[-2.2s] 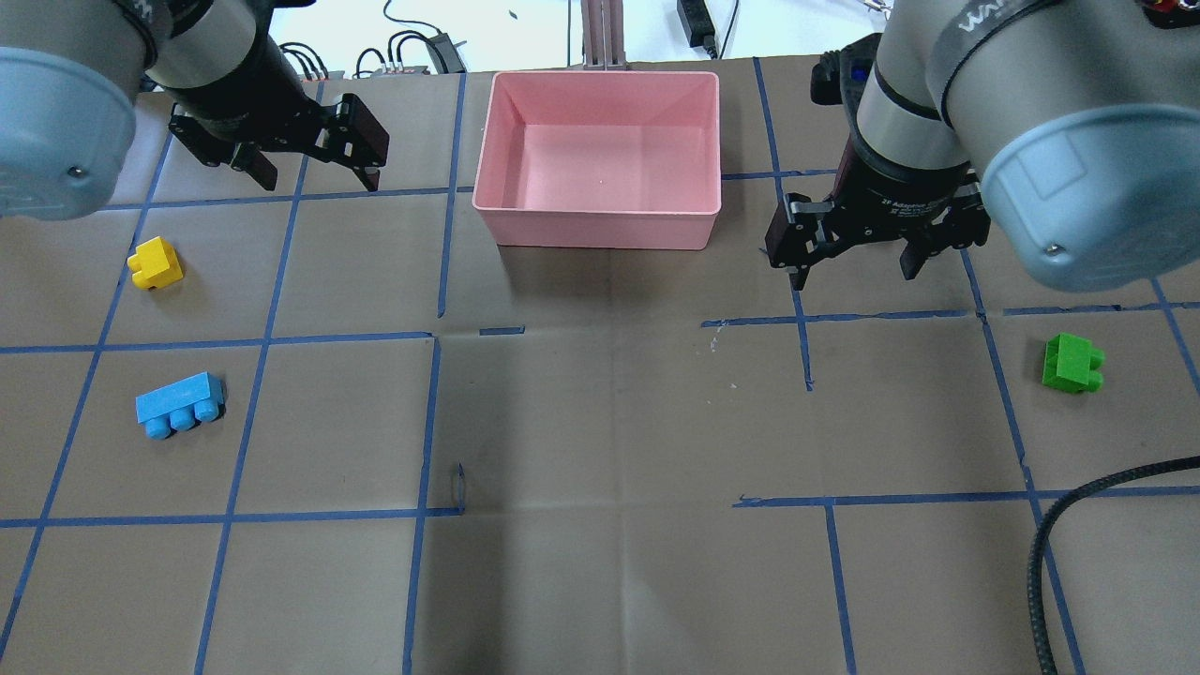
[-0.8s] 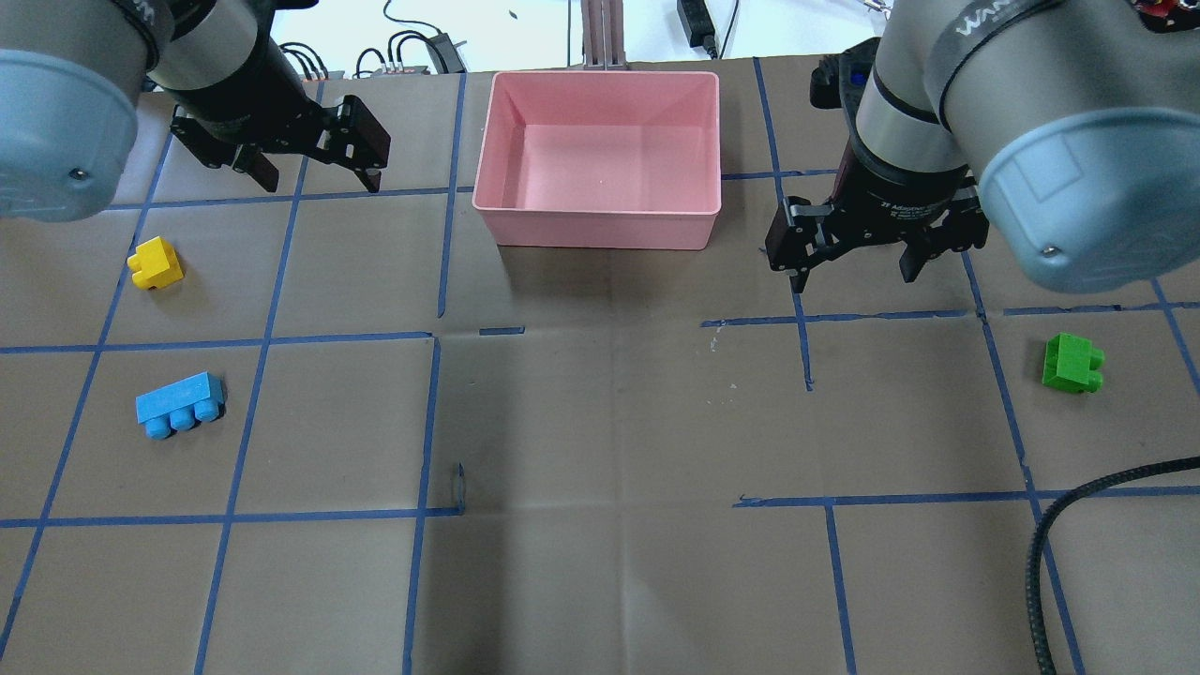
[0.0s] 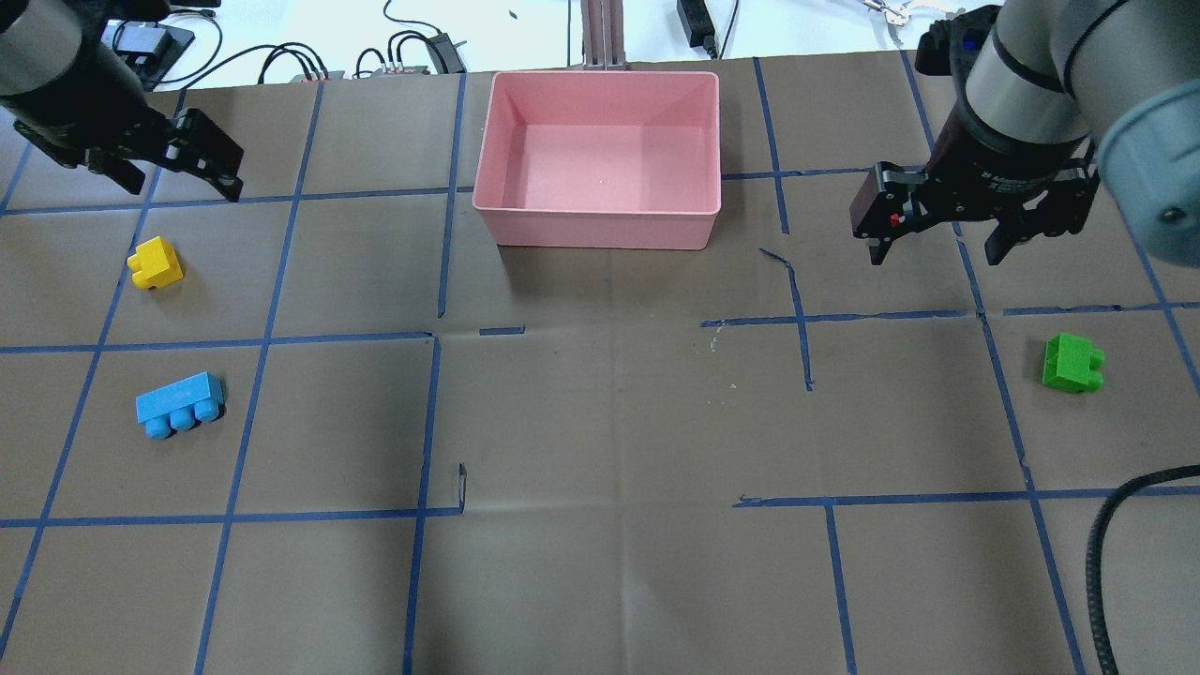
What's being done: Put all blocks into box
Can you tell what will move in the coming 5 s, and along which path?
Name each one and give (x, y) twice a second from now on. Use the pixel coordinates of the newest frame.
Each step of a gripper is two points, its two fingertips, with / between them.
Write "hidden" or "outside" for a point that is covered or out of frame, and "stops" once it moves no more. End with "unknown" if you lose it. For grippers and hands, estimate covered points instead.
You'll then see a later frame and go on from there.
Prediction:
blue block: (180, 405) (180, 405) (180, 405) (180, 405) (180, 405) (180, 405) (180, 405) (180, 405) (180, 404) (177, 396) (165, 384)
robot's left gripper: (143, 188)/(233, 194) outside/(55, 266) outside/(10, 346) (31, 318)/(23, 389) (74, 328)/(72, 396) (129, 348)/(130, 411) (161, 360)/(165, 419) (182, 371)/(188, 429) (189, 371)/(194, 427) (194, 380)/(197, 420) (189, 376)/(192, 414)
robot's right gripper: (876, 256)/(982, 257) (960, 258)/(1070, 272) (1038, 269)/(1140, 271) (1049, 268)/(1135, 258) (1051, 292)/(1127, 285) (1041, 324)/(1113, 320) (1052, 342)/(1124, 340) (1053, 357)/(1126, 357) (1048, 360)/(1119, 360) (1047, 363)/(1117, 363) (1052, 369)/(1101, 369)

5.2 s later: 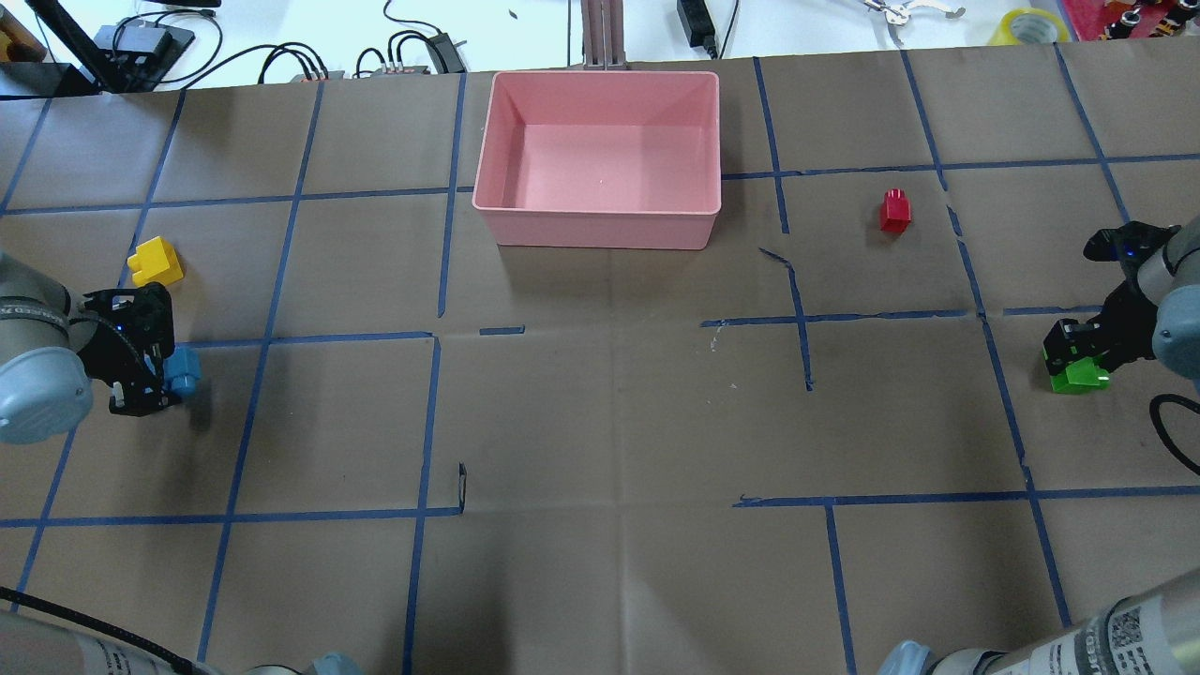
blue block: (159, 379) (166, 291) (173, 203) (202, 131) (333, 96) (459, 91) (509, 111) (526, 136) (543, 161) (549, 171) (549, 171)
green block: (1076, 366) (1080, 316) (1083, 267) (1057, 207) (915, 119) (768, 75) (702, 88) (676, 118) (650, 147) (639, 159) (639, 159)
robot's left gripper: (169, 361)/(173, 400) (67, 269)/(76, 307) (103, 179)/(127, 209) (210, 112)/(246, 131) (332, 76)/(375, 85) (458, 75)/(502, 79) (510, 108)/(551, 111) (516, 108)/(570, 113) (442, 81)/(506, 84) (296, 59)/(363, 64) (146, 111)/(213, 109)
robot's right gripper: (1053, 369)/(1100, 369) (1059, 363)/(1106, 363) (1083, 306)/(1134, 302) (1022, 199)/(1071, 192) (873, 114)/(912, 116) (740, 63)/(778, 66) (665, 81)/(702, 83) (633, 93)/(673, 96) (631, 91)/(687, 96) (701, 64)/(758, 71) (839, 95)/(905, 82)

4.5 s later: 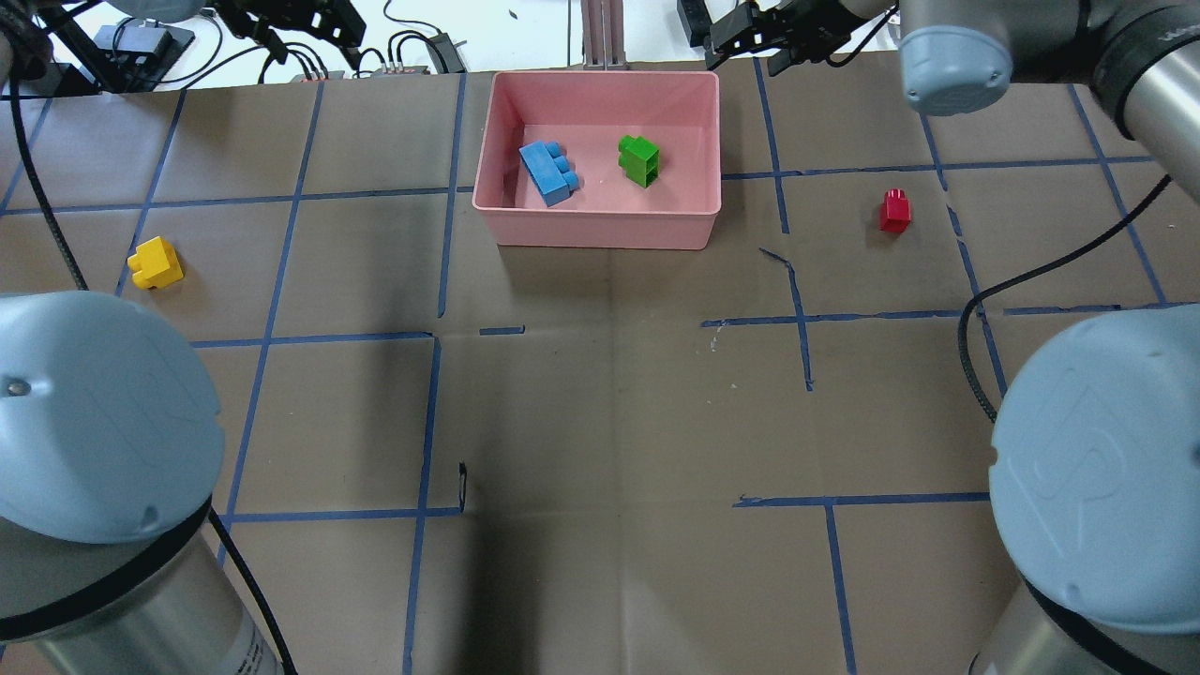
red block: (896, 212) (896, 212) (896, 212) (896, 212) (896, 212) (898, 210) (905, 202) (849, 187) (754, 167) (660, 148) (602, 193)
yellow block: (156, 264) (156, 264) (156, 264) (156, 264) (156, 264) (156, 264) (156, 264) (157, 240) (160, 201) (163, 162) (274, 119)
robot's left gripper: (283, 60)/(351, 65) (136, 116)/(203, 113) (27, 156)/(96, 145) (12, 186)/(80, 158) (66, 235)/(126, 200) (102, 267)/(157, 233) (113, 279)/(166, 245) (131, 286)/(174, 258) (134, 271)/(168, 248) (143, 188)/(183, 167) (263, 120)/(306, 107)
robot's right gripper: (710, 64)/(768, 71) (846, 100)/(912, 87) (879, 172)/(948, 166) (869, 205)/(934, 206) (867, 221)/(931, 222) (874, 227)/(929, 226) (891, 222)/(914, 222) (905, 188)/(931, 189) (816, 162)/(842, 168) (648, 156)/(669, 171) (576, 137)/(607, 169)

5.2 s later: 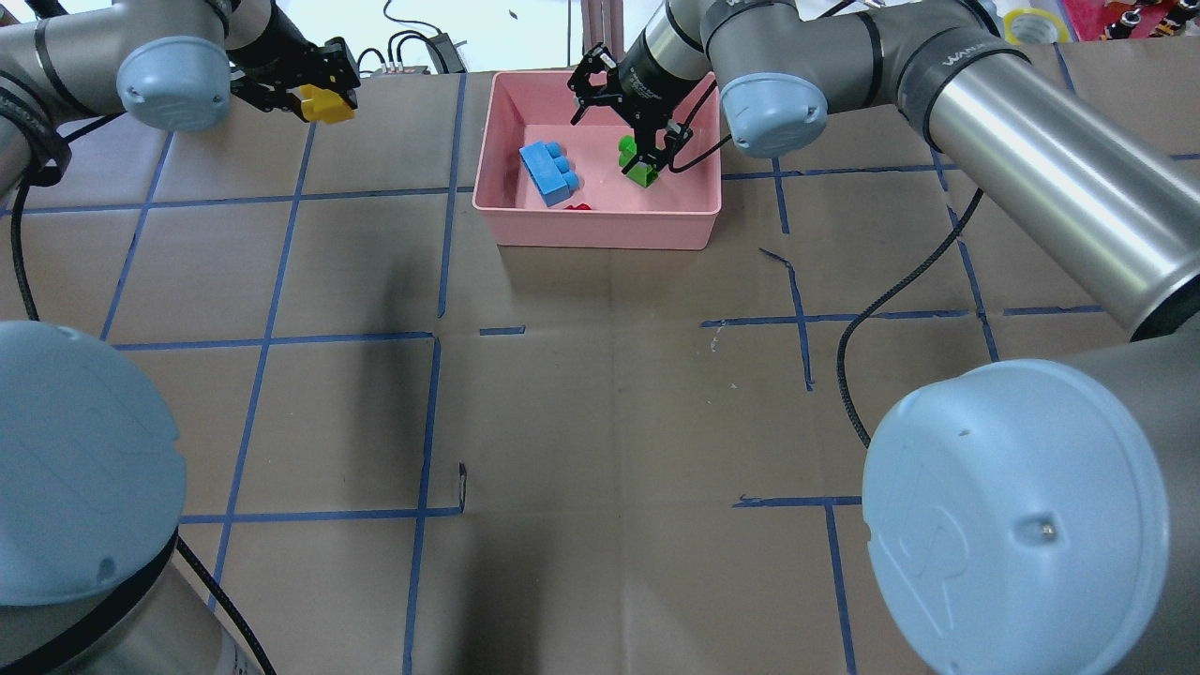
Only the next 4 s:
yellow block: (324, 101) (423, 109) (496, 141) (546, 163) stops
robot's left gripper: (306, 115)/(348, 103) (405, 119)/(447, 110) (502, 131)/(543, 123) (486, 114)/(549, 105) (429, 109)/(502, 102) (374, 132)/(460, 122) (337, 182)/(429, 180) (300, 228)/(392, 233) (307, 233)/(397, 237)
robot's right gripper: (580, 126)/(622, 167) (657, 108)/(718, 149) (796, 124)/(874, 134) (854, 192)/(942, 189) (820, 238)/(917, 227) (780, 267)/(880, 250) (784, 285)/(885, 271) stops

